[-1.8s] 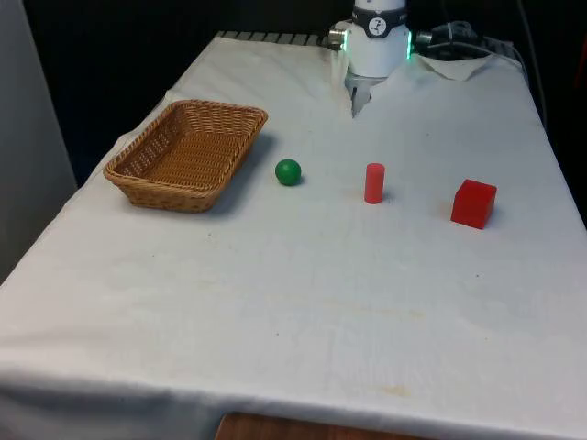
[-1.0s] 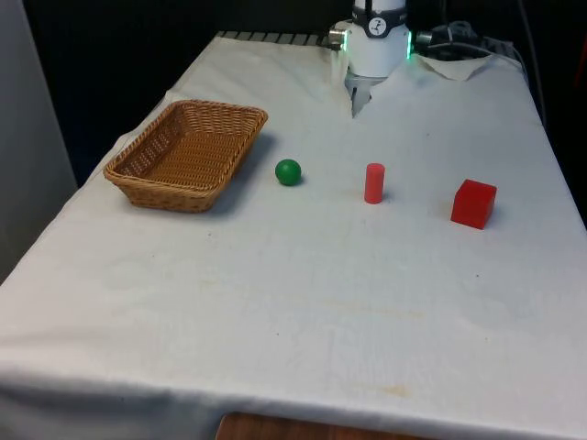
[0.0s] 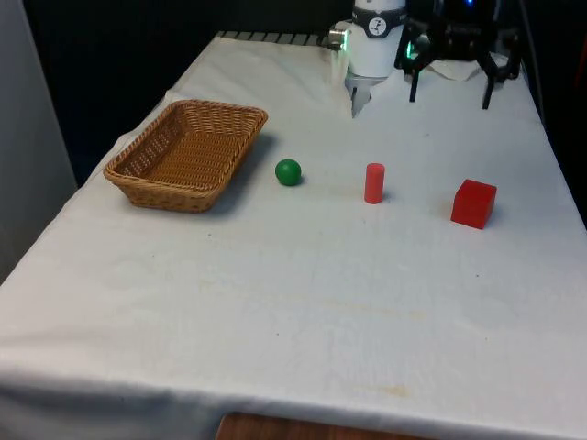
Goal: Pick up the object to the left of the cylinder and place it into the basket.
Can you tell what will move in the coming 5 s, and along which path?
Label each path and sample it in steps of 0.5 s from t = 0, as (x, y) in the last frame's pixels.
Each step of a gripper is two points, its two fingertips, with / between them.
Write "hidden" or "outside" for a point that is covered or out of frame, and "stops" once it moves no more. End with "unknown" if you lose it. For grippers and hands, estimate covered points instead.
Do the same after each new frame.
red cube: (474, 203) (474, 203) (474, 203) (474, 203) (474, 203) (474, 203) (480, 205) (487, 206) (481, 199) (456, 175) (427, 167)
black two-finger gripper: (412, 101)/(484, 108) (436, 131)/(506, 140) (449, 156)/(517, 167) (456, 173)/(522, 187) (448, 191)/(512, 208) (444, 199)/(508, 216) (455, 202)/(509, 218) (466, 206)/(506, 218) (460, 198)/(498, 211) (435, 174)/(473, 188) (406, 165)/(444, 180)

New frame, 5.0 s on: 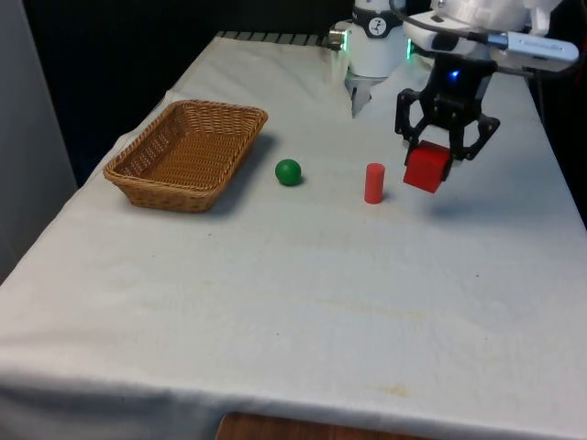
red cube: (427, 167) (414, 132) (393, 123) (363, 117) (329, 116) (297, 115) (274, 115) (251, 115) (226, 117) (204, 122) (195, 137)
black two-finger gripper: (406, 165)/(444, 180) (393, 130)/(430, 146) (374, 121)/(410, 137) (346, 115)/(380, 131) (313, 113)/(343, 129) (283, 110)/(311, 127) (260, 110)/(287, 127) (237, 109)/(263, 126) (213, 111)/(238, 128) (191, 116)/(215, 135) (182, 129)/(205, 149)

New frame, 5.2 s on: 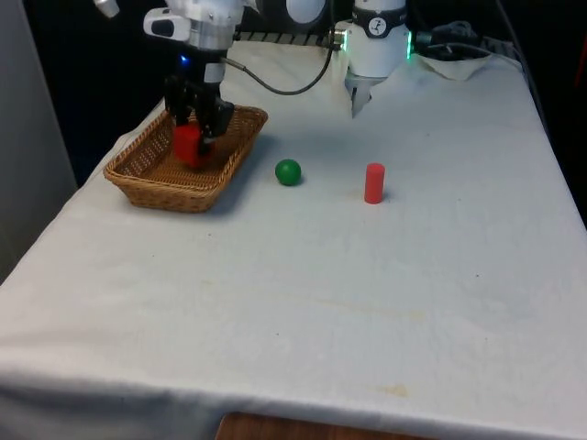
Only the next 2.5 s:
black two-finger gripper: (182, 137)/(205, 156) (175, 130)/(203, 150) (167, 124)/(202, 144) (159, 113)/(199, 133) (149, 97)/(190, 116) (141, 84)/(185, 100)

